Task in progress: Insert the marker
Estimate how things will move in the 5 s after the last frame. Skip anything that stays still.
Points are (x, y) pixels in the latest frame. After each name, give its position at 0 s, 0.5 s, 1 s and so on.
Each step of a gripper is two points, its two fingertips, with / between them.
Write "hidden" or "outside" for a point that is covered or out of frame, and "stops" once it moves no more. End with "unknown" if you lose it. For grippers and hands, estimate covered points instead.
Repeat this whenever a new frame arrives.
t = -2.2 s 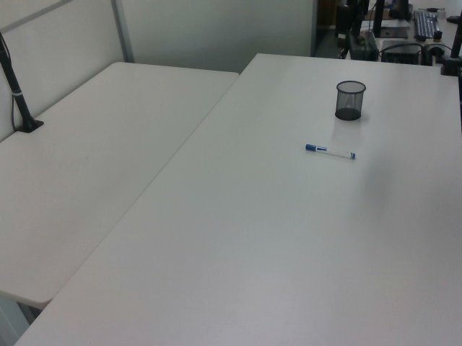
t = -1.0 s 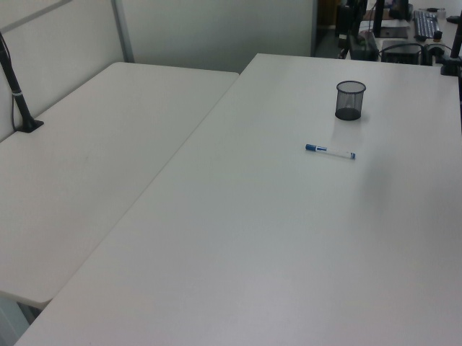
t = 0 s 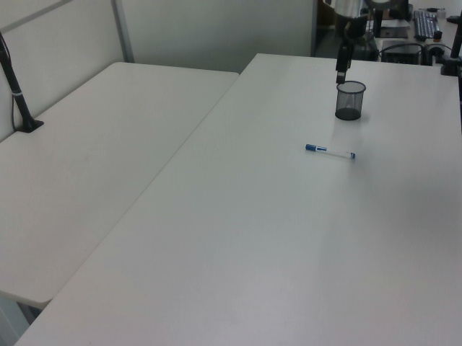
blue and white marker: (330, 151) (330, 151) (330, 151) (330, 151) (330, 151) (328, 143) (330, 100) (350, 49) (354, 44) (352, 54) (346, 68)
gripper: (346, 69)/(340, 83) (331, 101)/(321, 116) (320, 124)/(309, 138) (316, 138)/(307, 150) (313, 145)/(310, 149) (311, 144)/(309, 147) (308, 88)/(305, 90) (332, 32)/(330, 34) (338, 27)/(336, 29) (338, 38)/(336, 40) (330, 55)/(328, 57)

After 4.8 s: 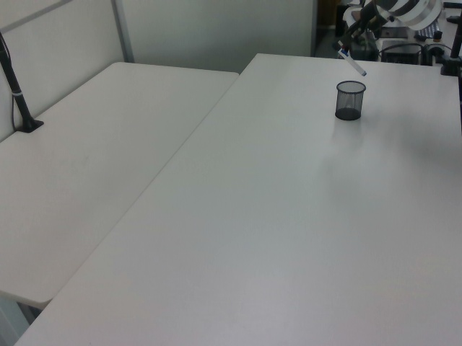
blue and white marker: (351, 61) (342, 75) (341, 78) (343, 81) (348, 84) (351, 94) stops
gripper: (336, 47)/(334, 49) (326, 61)/(324, 64) (326, 64)/(324, 66) (329, 68)/(327, 71) (333, 72)/(332, 74) (338, 68)/(333, 75) (340, 45)/(331, 55) (339, 38)/(332, 46) (350, 28)/(347, 32) (369, 31)/(371, 32) (379, 23)/(378, 20)

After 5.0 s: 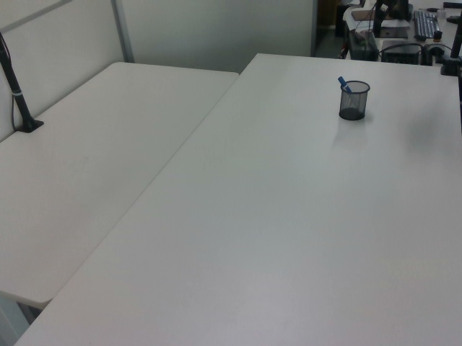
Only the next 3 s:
gripper: (379, 22)/(378, 19) (378, 17)/(371, 14) (369, 15)/(359, 21) (361, 21)/(352, 31) (354, 26)/(344, 38) (354, 26)/(344, 38) (350, 29)/(341, 42)

